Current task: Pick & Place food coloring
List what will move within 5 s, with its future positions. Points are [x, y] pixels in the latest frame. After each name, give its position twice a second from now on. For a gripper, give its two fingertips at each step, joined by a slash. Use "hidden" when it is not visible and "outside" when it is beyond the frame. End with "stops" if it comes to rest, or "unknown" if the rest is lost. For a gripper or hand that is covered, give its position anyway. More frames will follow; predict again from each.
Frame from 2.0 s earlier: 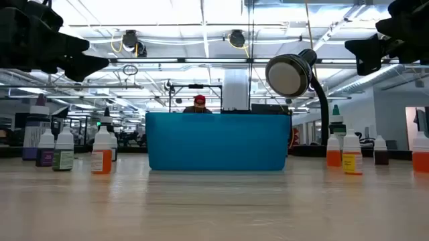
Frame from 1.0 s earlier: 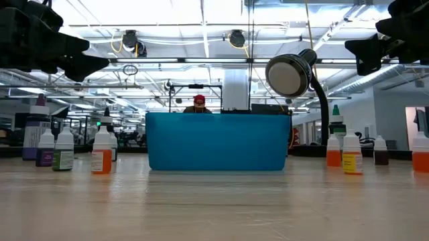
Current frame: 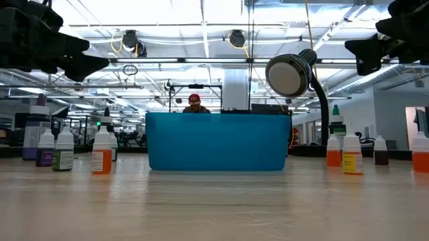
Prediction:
robot's right gripper: [374, 16]/[348, 33] [374, 16]/[348, 33] outside/[348, 15] outside/[341, 14] outside/[352, 3] outside/[427, 64] outside outside outside [401, 133]/[400, 133] outside

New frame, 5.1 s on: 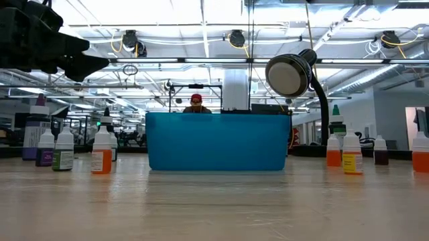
robot's right gripper: outside [209, 33]/[209, 35] [225, 135]/[224, 134] [245, 169]/[243, 167] [239, 144]/[235, 140] [309, 64]/[305, 67] [357, 82]/[357, 84] [378, 125]/[379, 123] [380, 148]/[380, 145] [377, 159]/[377, 154] [375, 157]/[375, 155]

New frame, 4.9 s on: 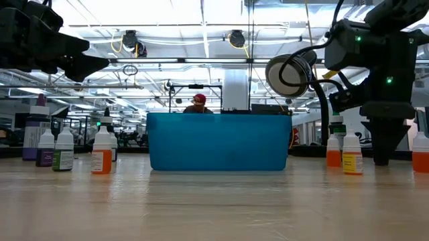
blue plastic bin: [220, 141] [220, 141] [220, 141] [220, 141] [220, 141] [223, 140] [227, 140] [230, 143] stops
robot's right gripper: [375, 158]/[374, 155] [362, 142]/[362, 142] [282, 50]/[282, 52] [246, 83]/[245, 83] [258, 145]/[256, 144] [263, 156]/[260, 154] [265, 159]/[261, 155] [260, 143]/[253, 139] [281, 72]/[276, 77] [322, 89]/[317, 89] [329, 128]/[327, 124]

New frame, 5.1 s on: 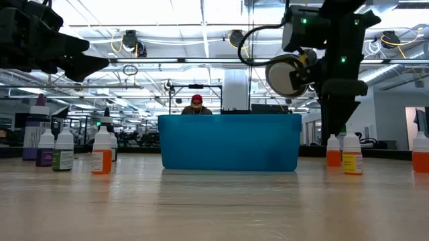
blue plastic bin: [230, 143] [230, 143] [230, 143] [230, 143] [230, 143] [230, 143] [230, 143] [230, 143] [230, 143] [234, 142] [241, 142]
robot's right gripper: [329, 131]/[327, 127] [332, 147]/[330, 143] [329, 147]/[327, 144] [334, 155]/[332, 151] [333, 153]/[332, 152] [313, 107]/[312, 107] [261, 46]/[260, 47] [270, 101]/[268, 101] [269, 142]/[267, 141] [272, 157]/[269, 155] [275, 160]/[269, 155]

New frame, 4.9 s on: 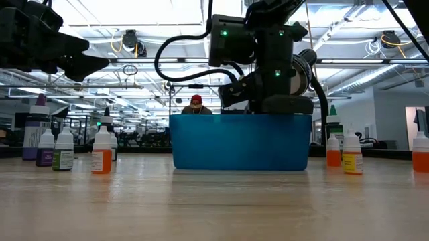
orange food coloring bottle: [333, 151] [333, 151] [333, 151] [333, 151] [333, 151] [333, 151] [333, 151] [333, 151] [329, 147] [298, 119] [243, 100]
robot's right gripper: [275, 160]/[270, 155] [278, 149]/[272, 144] [311, 82]/[306, 84] [335, 120]/[329, 119] [332, 142]/[326, 140] [332, 152]/[326, 151] [334, 157]/[328, 155] [333, 156]/[327, 154] [325, 153]/[323, 152] [276, 58]/[274, 59] [215, 36]/[214, 38]

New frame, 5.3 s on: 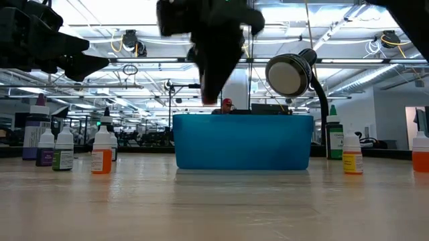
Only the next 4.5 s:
orange food coloring bottle: [422, 153] [422, 153] [422, 153] [422, 153] [422, 153] [422, 153] [424, 154] [427, 154] [426, 154] [391, 122]
robot's right gripper: [217, 107]/[215, 107] [202, 144]/[200, 143] [210, 166]/[208, 164] [215, 157]/[208, 153] [240, 52]/[236, 60] [386, 54]/[375, 63] outside/[418, 138] outside/[417, 148] outside/[419, 162] [405, 148]/[400, 148]

